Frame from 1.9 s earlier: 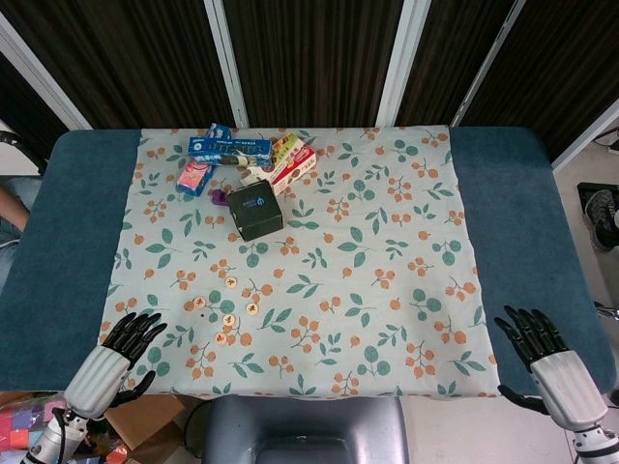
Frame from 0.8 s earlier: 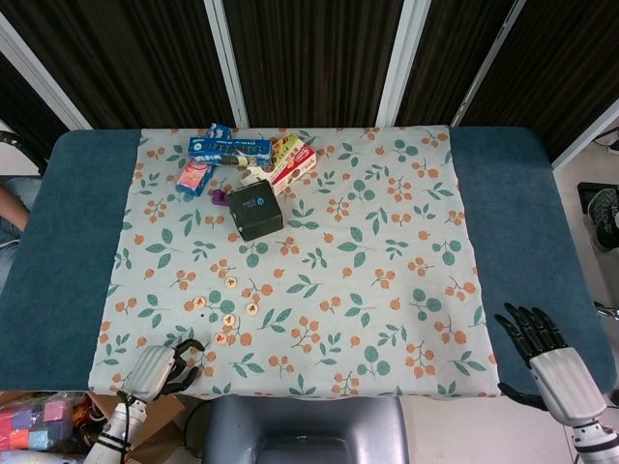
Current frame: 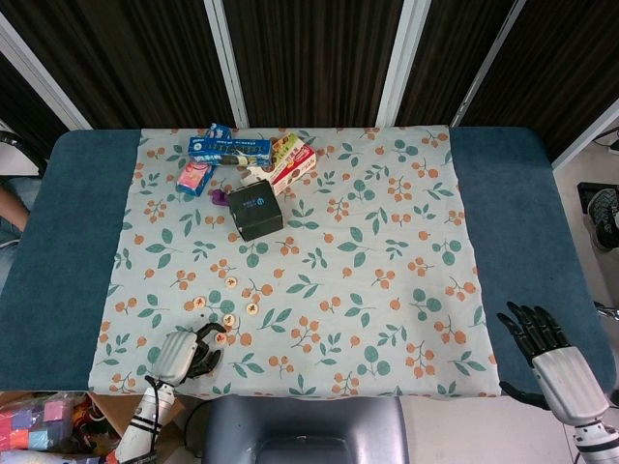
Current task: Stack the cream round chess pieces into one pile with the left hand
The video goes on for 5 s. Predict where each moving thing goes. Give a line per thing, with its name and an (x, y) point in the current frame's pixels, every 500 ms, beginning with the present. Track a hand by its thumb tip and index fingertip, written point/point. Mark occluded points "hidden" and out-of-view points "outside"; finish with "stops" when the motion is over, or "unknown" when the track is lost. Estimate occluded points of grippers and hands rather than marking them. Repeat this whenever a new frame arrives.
cream round chess piece with red character: (221, 338) (221, 338) (219, 342) (217, 333) (225, 323) (229, 318) stops
left robot hand: (219, 351)/(225, 332) (221, 349)/(228, 331) (221, 349)/(225, 336) (219, 341)/(223, 328) (226, 331)/(230, 317) (230, 327)/(235, 312) (224, 319)/(230, 301) (204, 310)/(208, 290) (201, 310)/(204, 293) stops

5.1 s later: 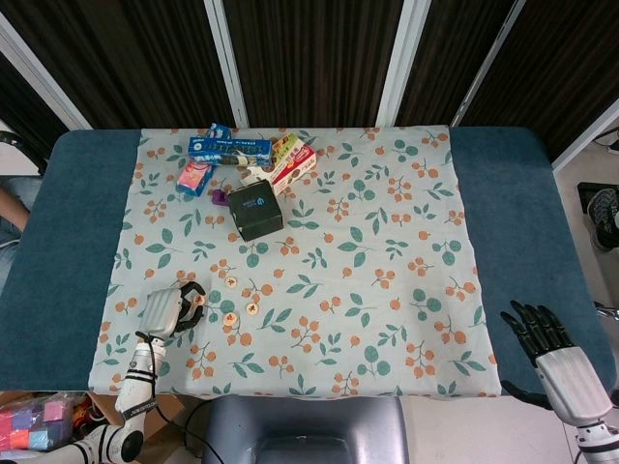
cream round chess piece with red character: (198, 300) (219, 308) (227, 313) (229, 316) (228, 316) (228, 316) (228, 316) (228, 316) (228, 317) (227, 317) hidden
left robot hand: (200, 307)/(203, 294) (221, 316)/(225, 303) (227, 321)/(232, 307) (229, 323)/(234, 310) (228, 324)/(233, 310) (229, 324)/(235, 310) (232, 327)/(241, 313) (234, 330)/(243, 316) (231, 329)/(240, 316) (231, 327)/(240, 314) (242, 318)/(250, 301)

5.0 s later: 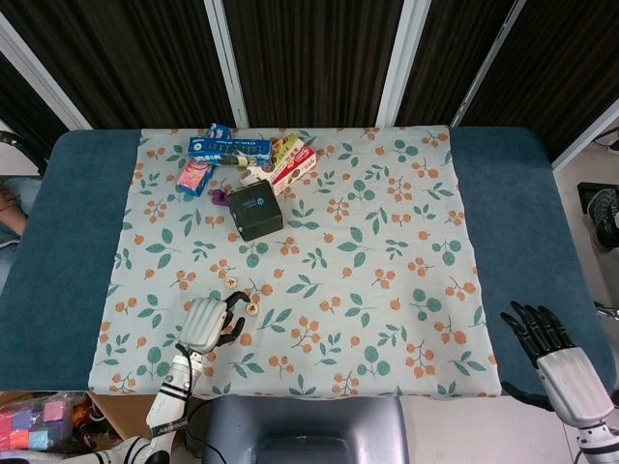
cream round chess piece with black character: (251, 308) (251, 308) (251, 308) (251, 308) (251, 309) (251, 309) (235, 308) (226, 313) stops
left robot hand: (242, 318)/(250, 301) (256, 321)/(264, 301) (251, 318)/(257, 299) (251, 318)/(258, 301) (250, 317)/(255, 303) (249, 316)/(254, 303) (234, 315)/(239, 301) (225, 320)/(230, 306) (223, 323)/(229, 308) (223, 323)/(231, 304) (227, 295)/(233, 276)

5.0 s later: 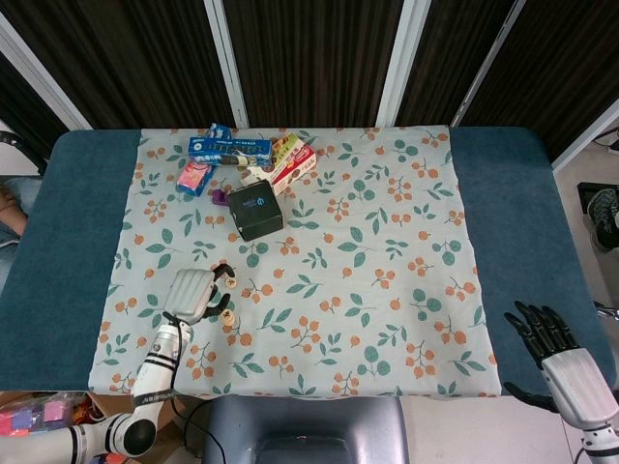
cream round chess piece with black character: (230, 282) (230, 282) (230, 282) (230, 282) (230, 282) (231, 282) (231, 283) (227, 299) (228, 311) stops
left robot hand: (227, 295)/(233, 276) (227, 282)/(232, 264) (227, 286)/(231, 270) (229, 289)/(233, 273) (229, 289)/(233, 275) (230, 289)/(233, 276) (231, 290)/(233, 276) (226, 306)/(229, 291) (227, 318)/(231, 303) (226, 321)/(229, 306) (222, 320)/(227, 304)

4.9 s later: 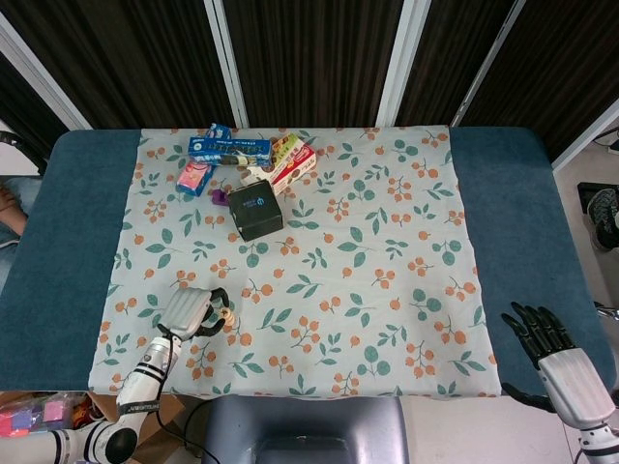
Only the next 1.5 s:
left robot hand: (222, 320)/(226, 305) (221, 320)/(228, 301) (178, 344)/(182, 303) (152, 359)/(154, 304)

